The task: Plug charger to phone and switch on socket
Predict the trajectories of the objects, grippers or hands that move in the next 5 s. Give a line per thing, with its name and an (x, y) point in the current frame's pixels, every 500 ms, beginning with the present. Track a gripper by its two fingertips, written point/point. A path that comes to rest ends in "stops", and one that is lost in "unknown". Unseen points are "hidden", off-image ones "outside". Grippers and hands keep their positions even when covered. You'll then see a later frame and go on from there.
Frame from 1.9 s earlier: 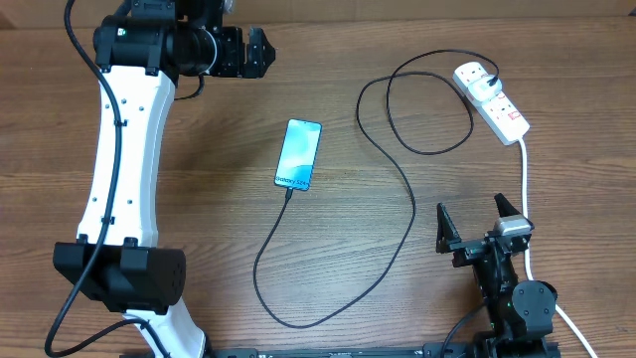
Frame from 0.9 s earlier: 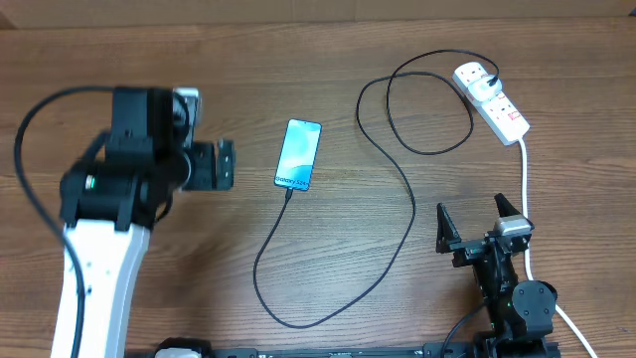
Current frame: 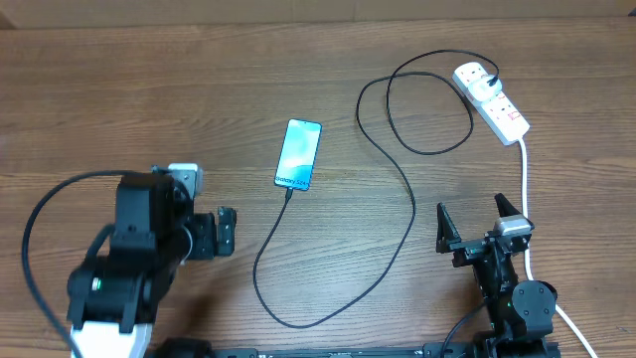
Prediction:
robot's left gripper: (174, 217)/(230, 218) (180, 224)/(234, 227) (183, 227)/(236, 230) (181, 230)/(233, 232) (157, 214)/(213, 212) (159, 209)/(214, 207) (146, 210)/(201, 202) (150, 214)/(205, 207) stops

